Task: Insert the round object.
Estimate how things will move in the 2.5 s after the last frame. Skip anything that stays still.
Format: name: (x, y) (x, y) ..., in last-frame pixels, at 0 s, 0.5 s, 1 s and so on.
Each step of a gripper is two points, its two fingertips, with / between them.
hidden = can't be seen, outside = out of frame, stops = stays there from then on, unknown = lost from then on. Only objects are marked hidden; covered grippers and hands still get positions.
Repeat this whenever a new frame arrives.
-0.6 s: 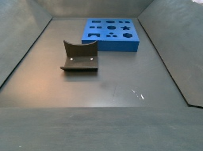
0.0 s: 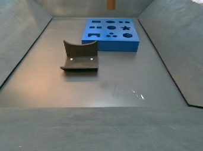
brown cylinder: (111, 0) (111, 11) (111, 14) (111, 15) (112, 16) (112, 19)
robot gripper: outside (105, 9)/(116, 9) (105, 10)/(116, 10) (105, 11)/(117, 11) (106, 11)/(118, 11) (106, 15)/(117, 15)

